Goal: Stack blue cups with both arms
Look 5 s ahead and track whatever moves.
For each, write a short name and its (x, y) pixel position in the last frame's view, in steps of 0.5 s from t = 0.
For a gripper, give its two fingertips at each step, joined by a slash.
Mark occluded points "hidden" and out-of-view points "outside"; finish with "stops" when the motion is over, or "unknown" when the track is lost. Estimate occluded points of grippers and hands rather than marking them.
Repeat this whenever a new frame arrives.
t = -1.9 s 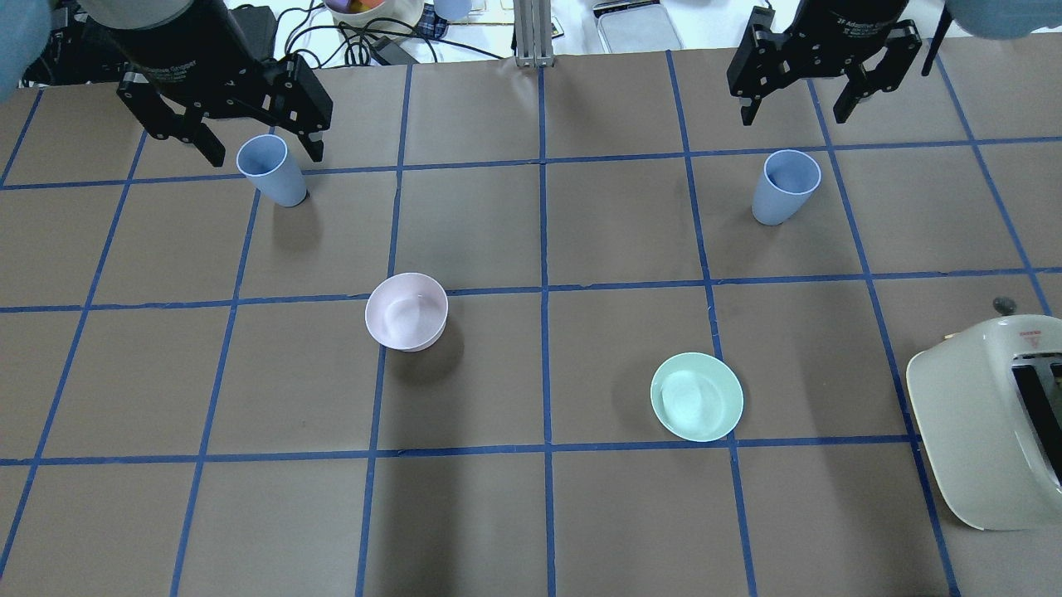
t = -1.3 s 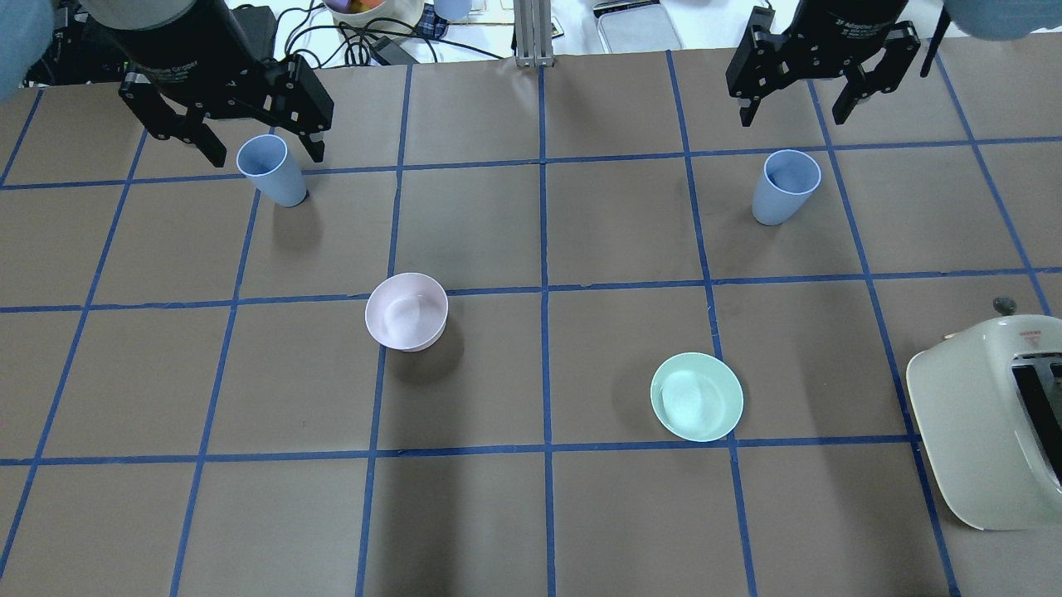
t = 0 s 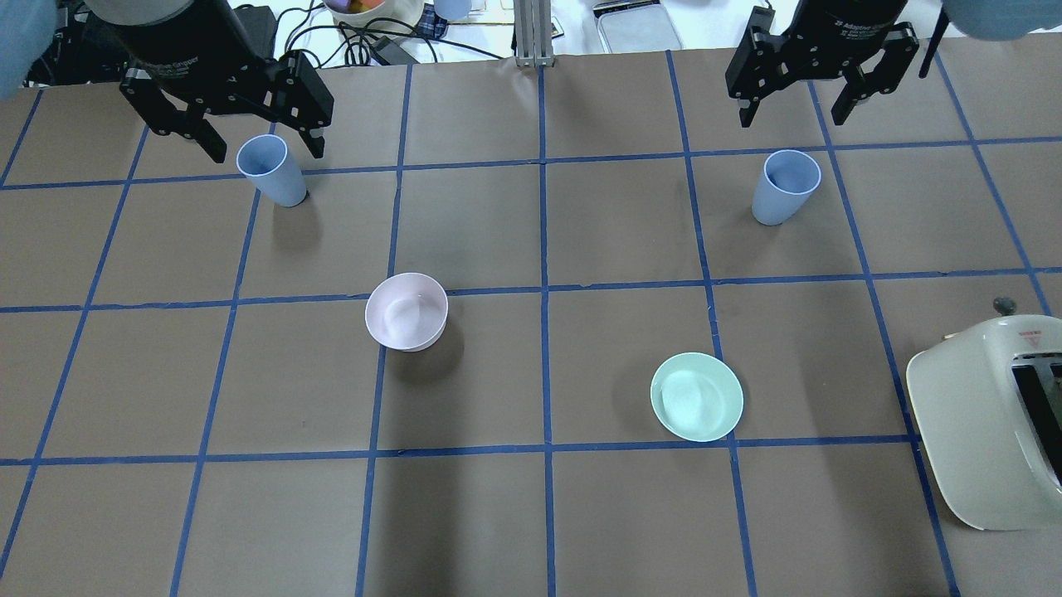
blue cup: (272, 169) (272, 169) (272, 169) (272, 169) (272, 169) (272, 169) (272, 169) (272, 169) (272, 169) (288, 160) (399, 155)
robot's left gripper: (227, 155)/(316, 150) (230, 158)/(318, 153) (231, 157)/(319, 152) (236, 149)/(323, 144) (241, 138)/(326, 134) (254, 123)/(325, 124) (236, 122)/(298, 123) (247, 135)/(300, 134) (275, 157)/(305, 156) (304, 147)/(307, 147) (412, 137)/(415, 138)

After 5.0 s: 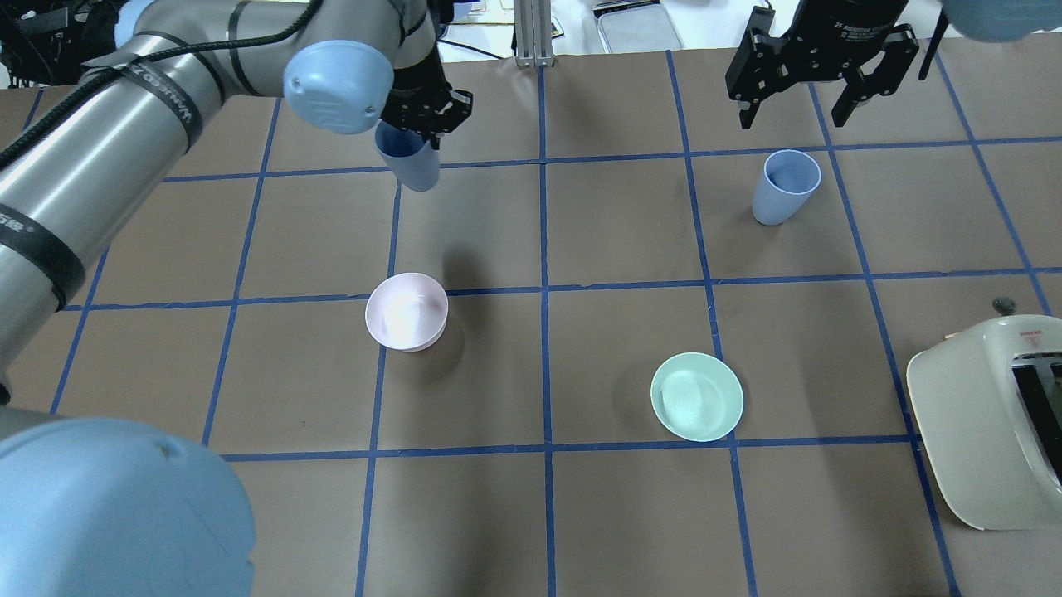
blue cup: (408, 154) (481, 205) (529, 284) (538, 292) stops
robot's left gripper: (422, 140)/(425, 140) (520, 206)/(523, 206) (552, 268)/(555, 267) (546, 274)/(570, 270) (472, 215)/(537, 200) (328, 155)/(411, 139) (262, 196)/(349, 184) (256, 198)/(340, 190) (249, 189)/(333, 180) stops
robot's right gripper: (747, 123)/(832, 121) (749, 123)/(834, 121) (750, 123)/(835, 122) (749, 124)/(834, 122) (751, 125)/(836, 123) (784, 123)/(863, 125) (822, 106)/(892, 110) (808, 123)/(870, 124) (802, 132)/(862, 134) (797, 143)/(856, 145) (795, 148)/(853, 150)

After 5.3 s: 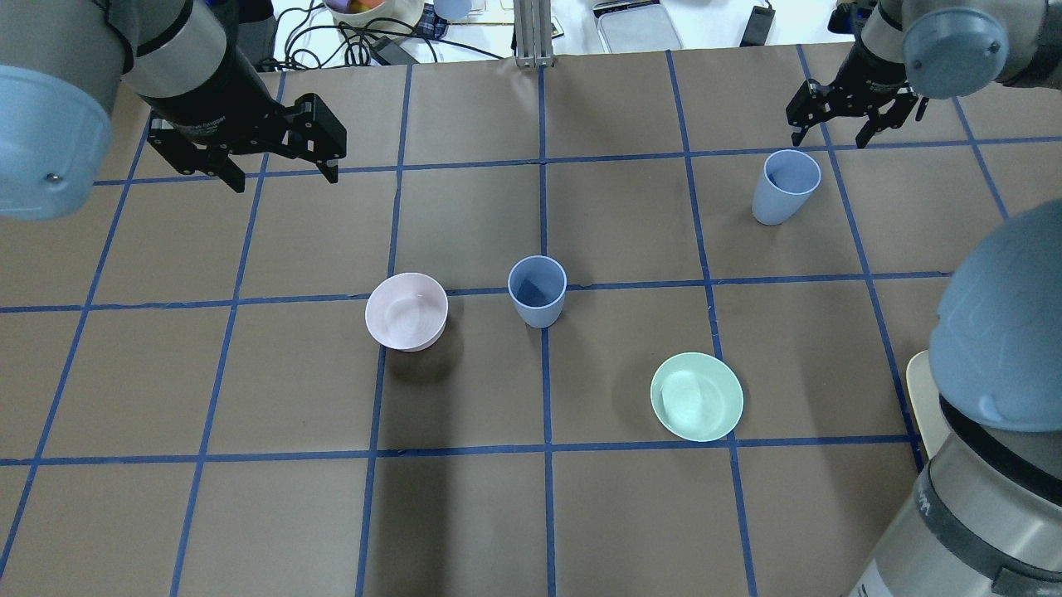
blue cup: (785, 186) (785, 186) (787, 182) (782, 176) (710, 175) (588, 204) (552, 225) (536, 243) (535, 248) (534, 254) (536, 272)
robot's right gripper: (797, 142)/(857, 145) (792, 164)/(851, 167) (797, 179)/(834, 181) (814, 169)/(817, 169) (740, 163)/(743, 163) (616, 198)/(619, 198) (567, 228)/(571, 229) (567, 241)/(571, 242) (567, 245)/(570, 245) (564, 251)/(568, 252) (554, 249)/(579, 254)

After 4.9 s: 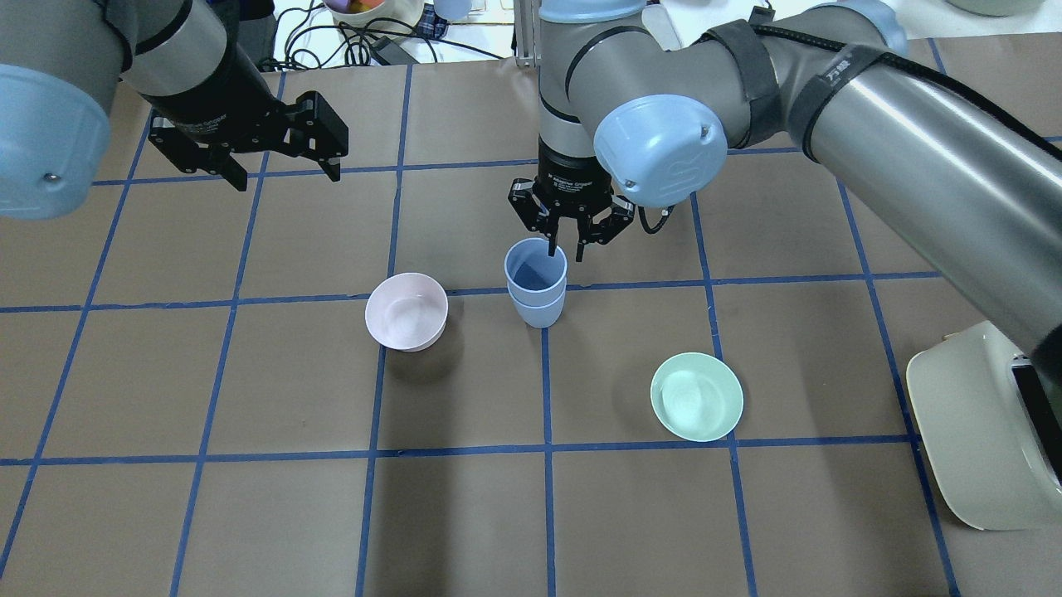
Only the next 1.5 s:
robot's right gripper: (559, 252)/(575, 255) (557, 218)/(613, 226) (685, 135)/(756, 140) (755, 121)/(845, 125)

